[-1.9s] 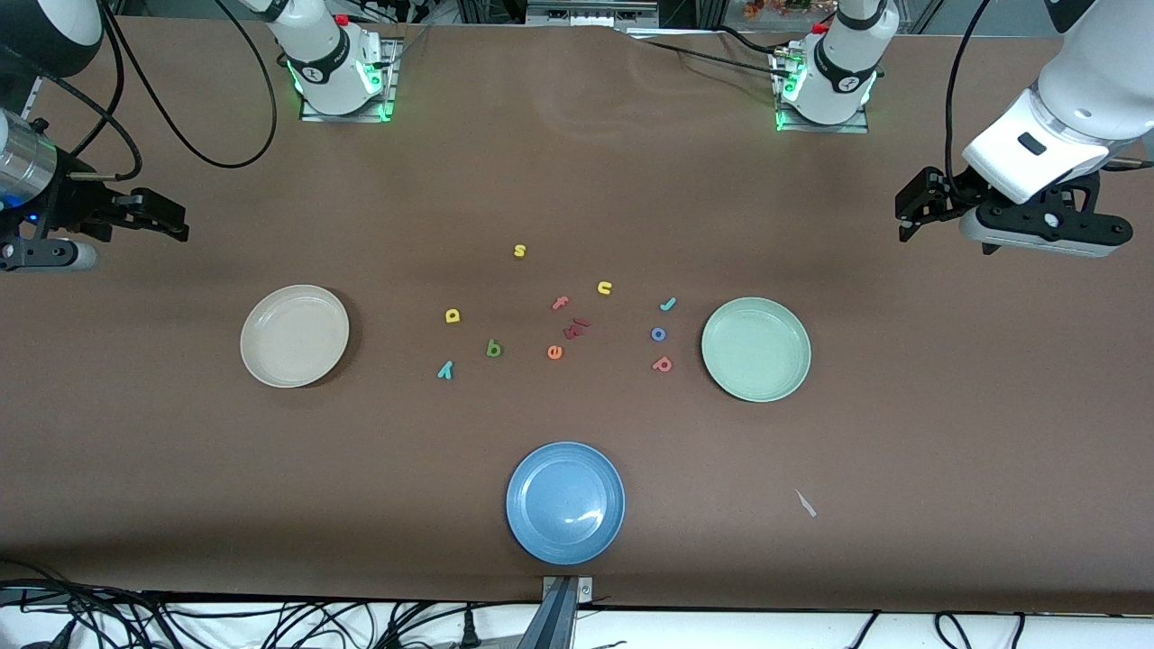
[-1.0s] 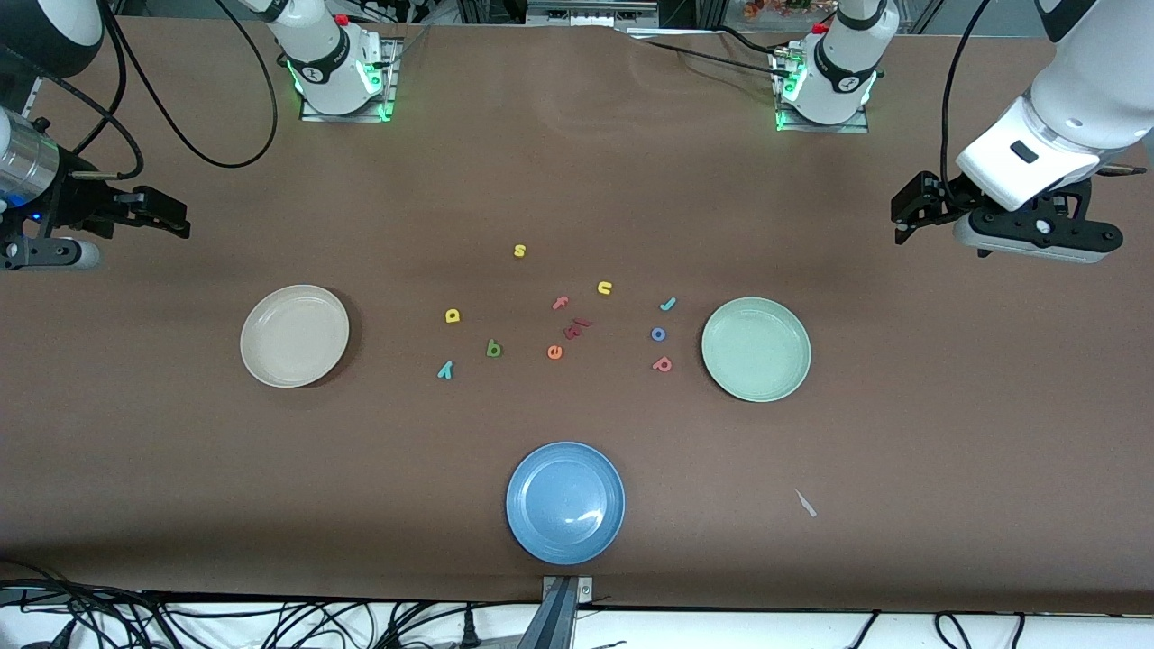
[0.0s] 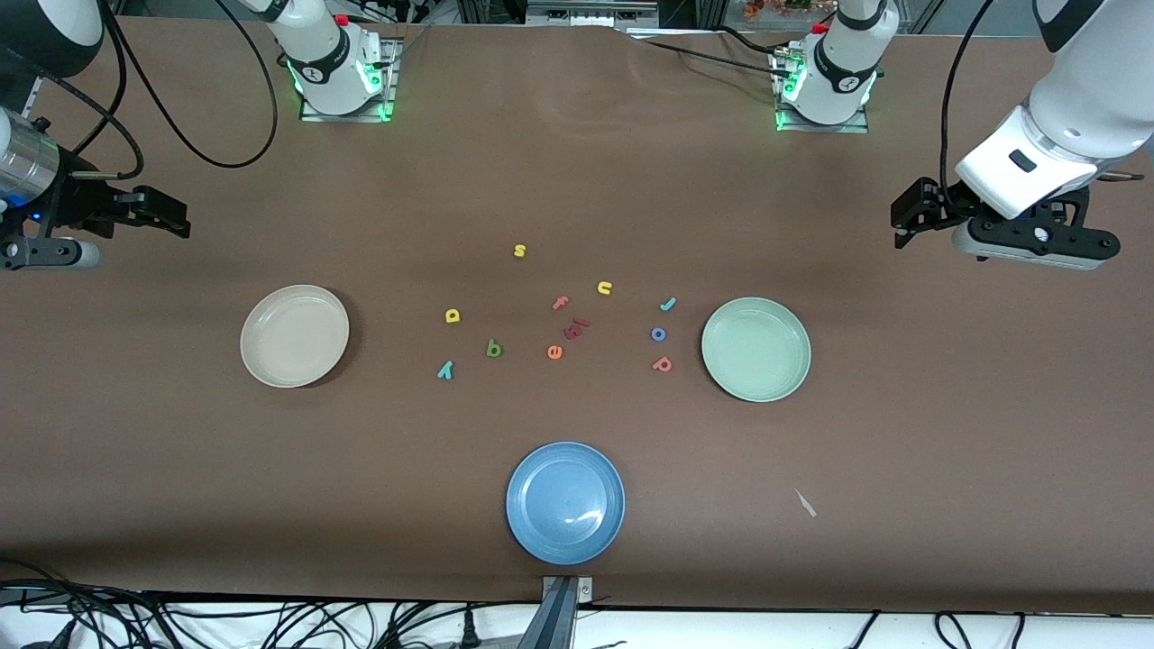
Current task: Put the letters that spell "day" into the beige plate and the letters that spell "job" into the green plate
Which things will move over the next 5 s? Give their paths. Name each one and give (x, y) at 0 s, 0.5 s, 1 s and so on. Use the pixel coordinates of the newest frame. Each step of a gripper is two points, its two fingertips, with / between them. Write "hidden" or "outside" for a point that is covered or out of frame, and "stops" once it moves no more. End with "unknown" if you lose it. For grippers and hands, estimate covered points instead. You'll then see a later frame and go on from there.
robot's left gripper: (899, 242)/(974, 254) (900, 243)/(976, 254) (905, 244)/(981, 255) (877, 262)/(947, 274) (766, 290)/(825, 306) (675, 310)/(725, 325) (639, 319)/(679, 333) (640, 320)/(678, 334) (641, 326)/(674, 337) (651, 331)/(663, 335) (653, 332)/(665, 336)
robot's right gripper: (115, 231)/(185, 231) (134, 231)/(204, 228) (179, 234)/(247, 226) (227, 242)/(291, 231) (304, 265)/(364, 261) (373, 298)/(426, 297) (403, 304)/(452, 304) (417, 310)/(463, 309) (426, 318)/(471, 317) (433, 319)/(469, 318) (441, 318)/(467, 317)

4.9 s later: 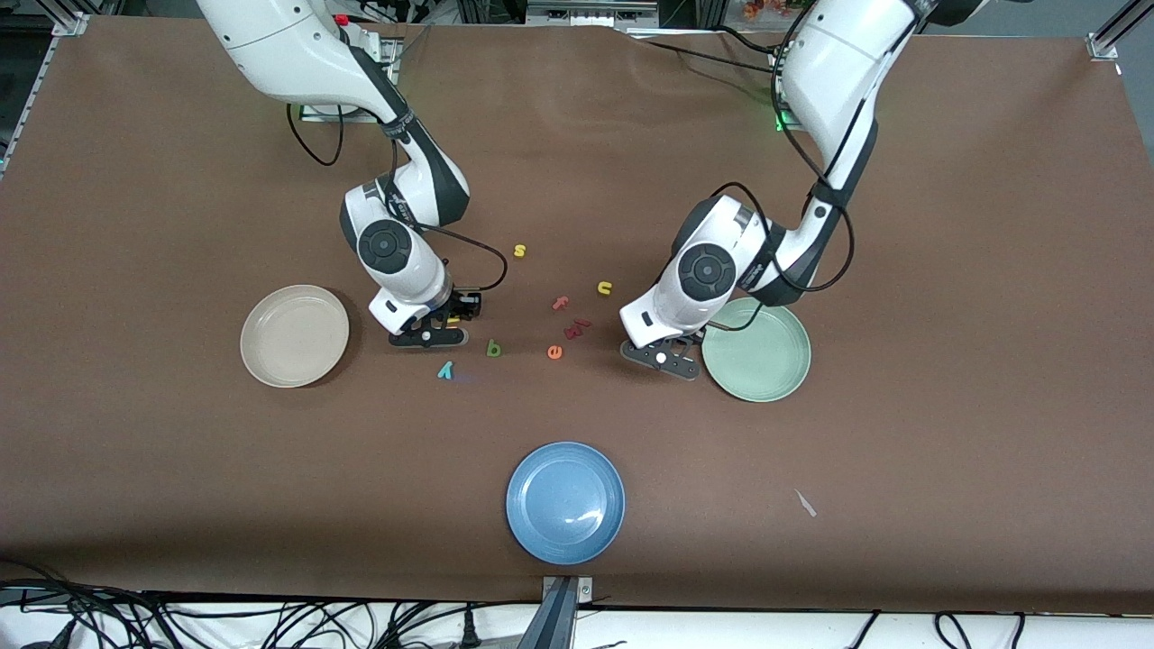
yellow letter d: (453, 315) (453, 317) (451, 319) (429, 326) hidden hidden hidden (270, 355) stops
robot's left gripper: (650, 333)/(662, 337) (720, 343)/(733, 347) (739, 346)/(752, 350) (733, 344)/(749, 350) (696, 351)/(743, 370) (667, 354)/(714, 377) (676, 360)/(725, 383) (677, 359)/(725, 381) (677, 359)/(725, 381) (684, 365)/(734, 387) (687, 366)/(737, 388)
robot's right gripper: (440, 318)/(467, 317) (446, 318)/(461, 318) (447, 318)/(460, 318) (428, 327)/(442, 327) (352, 339)/(367, 338) (275, 345)/(296, 342) (311, 347)/(360, 344) (372, 354)/(417, 362) (417, 359)/(461, 370) (428, 362)/(461, 371) (437, 365)/(453, 369)

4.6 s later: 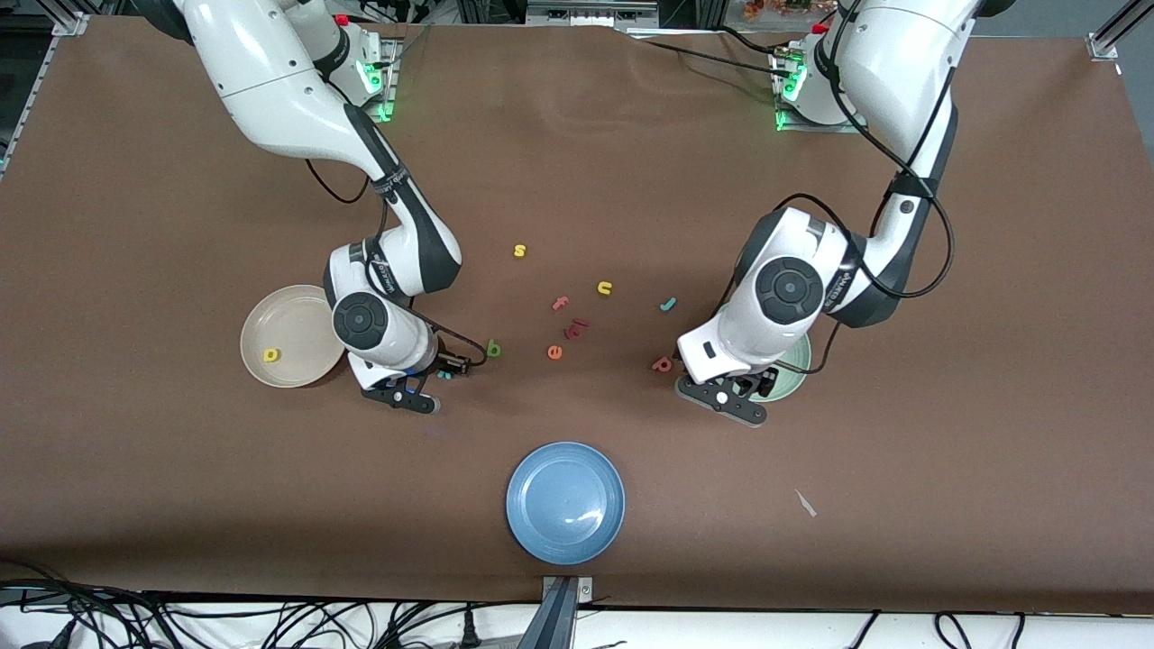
teal letter y: (445, 370) (444, 371) (436, 371) (396, 371) (336, 351) (320, 344) (319, 343) hidden (319, 343) stops
robot's left gripper: (687, 367)/(737, 389) (685, 365)/(735, 387) (662, 358)/(708, 381) (639, 353)/(674, 378) (645, 348)/(675, 373) (647, 348)/(669, 368) (654, 355)/(671, 369) (657, 358)/(674, 372) (657, 361)/(674, 375) (656, 374)/(660, 379) (664, 379)/(667, 382)
robot's right gripper: (430, 362)/(460, 370) (438, 365)/(452, 369) (441, 368)/(448, 370) (396, 363)/(403, 364) (325, 340)/(331, 340) (294, 337)/(320, 333) (326, 335)/(374, 335) (402, 335)/(449, 340) (453, 340)/(498, 350) (465, 342)/(508, 352) (473, 344)/(507, 353)

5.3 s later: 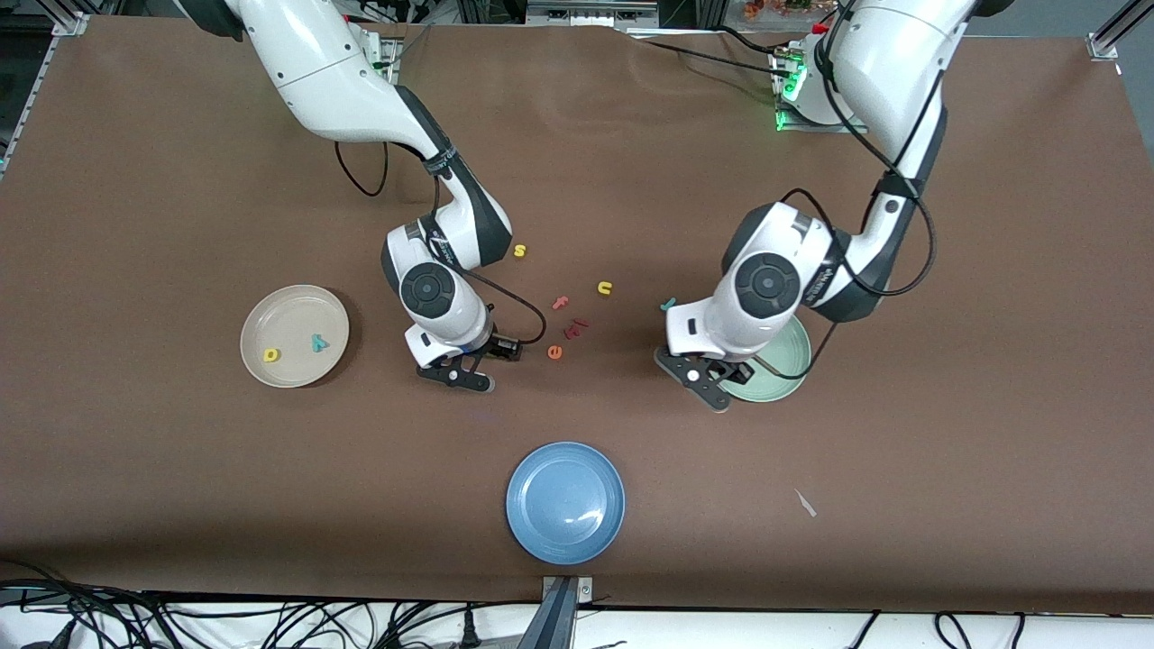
robot's left gripper: (700, 364)/(704, 366) (729, 335)/(732, 338) (740, 330)/(746, 335) (703, 312)/(732, 338) (658, 288)/(697, 315) (651, 286)/(676, 306) (661, 295)/(678, 310) (667, 303)/(671, 306) (665, 310)/(668, 313) (724, 325)/(728, 328) (746, 344)/(749, 346)
robot's right gripper: (474, 349)/(508, 357) (480, 352)/(504, 358) (484, 354)/(501, 358) (487, 356)/(499, 359) (478, 357)/(491, 360) (416, 355)/(430, 356) (335, 342)/(349, 341) (296, 343)/(317, 339) (277, 346)/(327, 336) (279, 336)/(330, 328) (275, 307)/(330, 302)

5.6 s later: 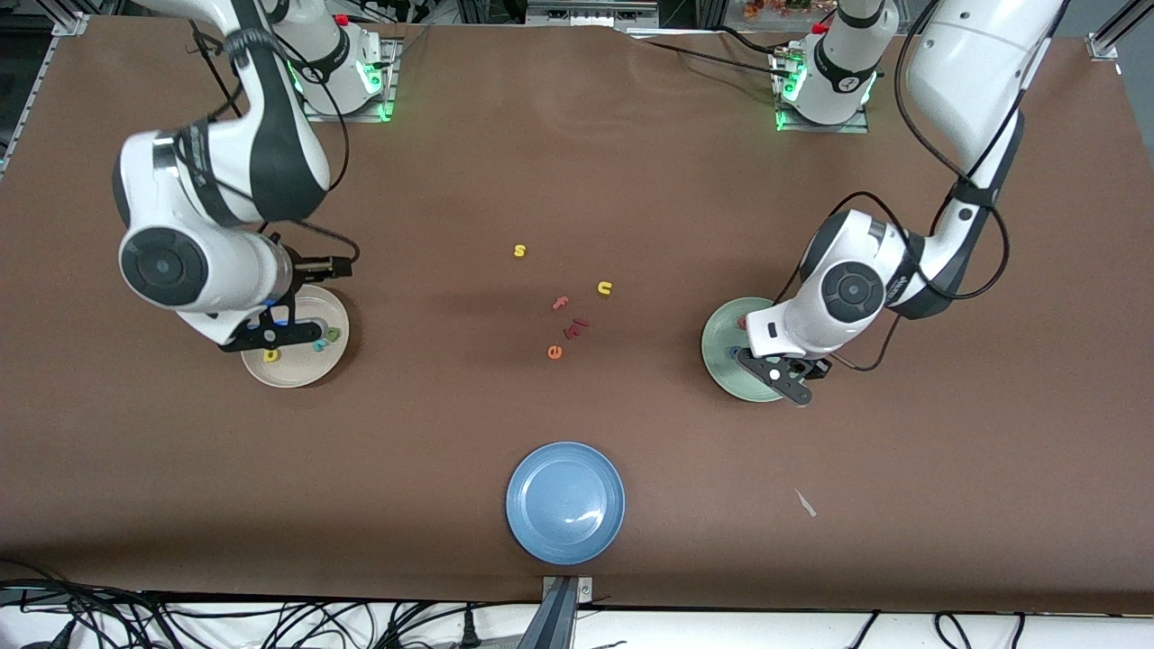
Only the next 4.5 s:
robot's left gripper: (762, 351)/(787, 369) (786, 332)/(839, 363) (867, 328)/(935, 353) (918, 262)/(994, 274) (958, 220)/(1035, 225) (952, 217)/(1028, 222) (951, 213)/(1026, 218) (964, 197)/(1042, 202) stops
robot's right gripper: (275, 275)/(335, 269) (203, 231)/(269, 224) (139, 199)/(211, 196) (103, 200)/(175, 201) (97, 202)/(170, 204) stops

